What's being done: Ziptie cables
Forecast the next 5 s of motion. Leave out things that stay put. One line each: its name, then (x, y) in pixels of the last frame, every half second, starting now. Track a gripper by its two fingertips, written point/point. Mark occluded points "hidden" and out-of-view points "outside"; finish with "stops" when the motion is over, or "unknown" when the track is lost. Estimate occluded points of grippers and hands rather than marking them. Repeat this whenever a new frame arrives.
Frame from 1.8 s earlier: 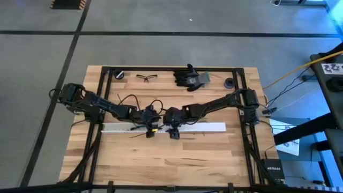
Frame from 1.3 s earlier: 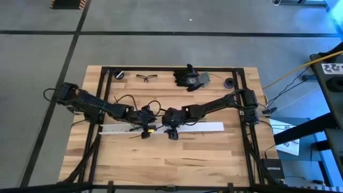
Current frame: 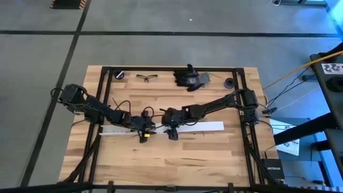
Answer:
white duct cover: (174, 127) (169, 129) (168, 130) stops
left gripper: (156, 133)/(155, 128) (156, 134)/(154, 128) (154, 134)/(153, 128) (149, 133)/(148, 129) (148, 134)/(147, 130) (147, 134)/(147, 131) (147, 135)/(147, 132) (148, 136)/(149, 131) (148, 136)/(149, 128) (146, 135)/(147, 129) (145, 134)/(145, 130)
right gripper: (163, 132)/(163, 125) (157, 134)/(157, 127) (155, 135)/(155, 128) (155, 135)/(155, 128) (155, 135)/(155, 128) (155, 135)/(154, 128) (155, 135)/(154, 129) (155, 136)/(154, 129) (154, 135)/(154, 129) (152, 135)/(152, 129) (150, 135)/(150, 129)

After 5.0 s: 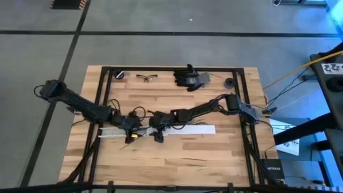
right gripper: (150, 135)/(150, 129) (149, 135)/(149, 129) (149, 135)/(149, 129) (149, 136)/(149, 130) (153, 133)/(153, 125) (158, 131)/(158, 121) (162, 129)/(162, 116) (162, 136)/(161, 124) (156, 135)/(156, 125) (157, 136)/(156, 125) (154, 137)/(154, 127)

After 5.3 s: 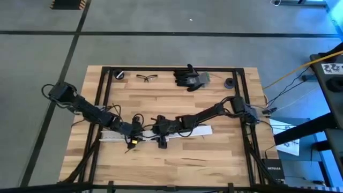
white slotted cable duct: (149, 135) (150, 135) (148, 132) (148, 132) (148, 132) (148, 133) (147, 133) (148, 133) (150, 132) (153, 130) (154, 129)
white duct cover: (163, 133) (164, 133) (161, 131) (161, 131) (161, 131) (159, 132) (156, 132) (155, 131) (156, 130) (160, 128) (162, 128)
left gripper: (144, 140)/(145, 137) (145, 140)/(146, 136) (146, 137)/(147, 132) (138, 136)/(138, 132) (139, 136)/(139, 132) (141, 136)/(140, 133) (142, 138)/(142, 134) (142, 137)/(142, 132) (128, 139)/(131, 130) (135, 137)/(139, 128) (138, 135)/(141, 128)
right gripper: (151, 139)/(150, 129) (150, 139)/(150, 129) (148, 136)/(148, 127) (149, 136)/(148, 127) (149, 136)/(148, 127) (146, 137)/(146, 127) (143, 137)/(143, 127) (143, 137)/(142, 127) (144, 135)/(143, 125) (148, 133)/(147, 124) (149, 133)/(149, 123)

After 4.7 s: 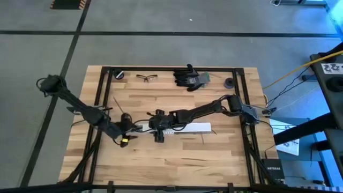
white slotted cable duct: (154, 129) (153, 129) (153, 130) (152, 131) (152, 131) (152, 130) (158, 131) (171, 132) stops
white duct cover: (162, 128) (161, 128) (161, 128) (158, 130) (156, 130) (155, 129) (161, 130) (172, 131) (173, 130) stops
bundle of thin wires: (164, 128) (163, 128) (163, 128) (163, 128) (163, 128) (163, 128) (168, 129) (178, 130) stops
left gripper: (138, 137)/(141, 127) (138, 134)/(141, 129) (139, 133)/(141, 129) (140, 135)/(141, 131) (142, 135)/(143, 131) (145, 134)/(145, 131) (150, 135)/(150, 127) (161, 137)/(162, 128) (152, 136)/(154, 130) (149, 136)/(153, 128) (150, 134)/(153, 127)
right gripper: (150, 133)/(149, 123) (149, 133)/(148, 123) (149, 133)/(148, 124) (146, 135)/(146, 125) (144, 135)/(144, 125) (144, 134)/(143, 124) (158, 133)/(158, 123) (164, 133)/(164, 123) (163, 134)/(163, 123) (161, 135)/(161, 124) (160, 135)/(160, 124)

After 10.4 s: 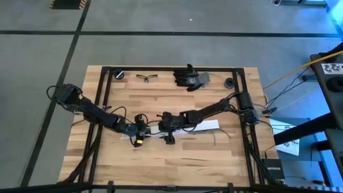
white slotted cable duct: (170, 130) (169, 130) (166, 131) (162, 131) (163, 131) (163, 131) (162, 132) (162, 132) (161, 128) (158, 129) (158, 128)
white duct cover: (170, 129) (170, 129) (163, 130) (160, 130) (160, 130) (161, 129) (161, 129) (161, 129) (159, 126) (157, 128) (156, 127)
bundle of thin wires: (178, 131) (178, 131) (177, 131) (174, 131) (174, 131) (173, 131) (172, 131) (171, 131) (170, 130) stops
left gripper: (151, 136)/(151, 131) (151, 136)/(151, 131) (150, 137)/(149, 132) (150, 137)/(150, 133) (145, 136)/(145, 132) (142, 137)/(143, 133) (139, 139)/(141, 134) (137, 142)/(140, 136) (134, 147)/(136, 138) (131, 143)/(132, 134) (128, 138)/(130, 131)
right gripper: (159, 138)/(157, 126) (158, 135)/(156, 125) (150, 136)/(148, 127) (145, 137)/(144, 128) (149, 137)/(148, 126) (150, 137)/(149, 126) (150, 138)/(148, 127) (150, 138)/(148, 127) (150, 134)/(148, 124) stops

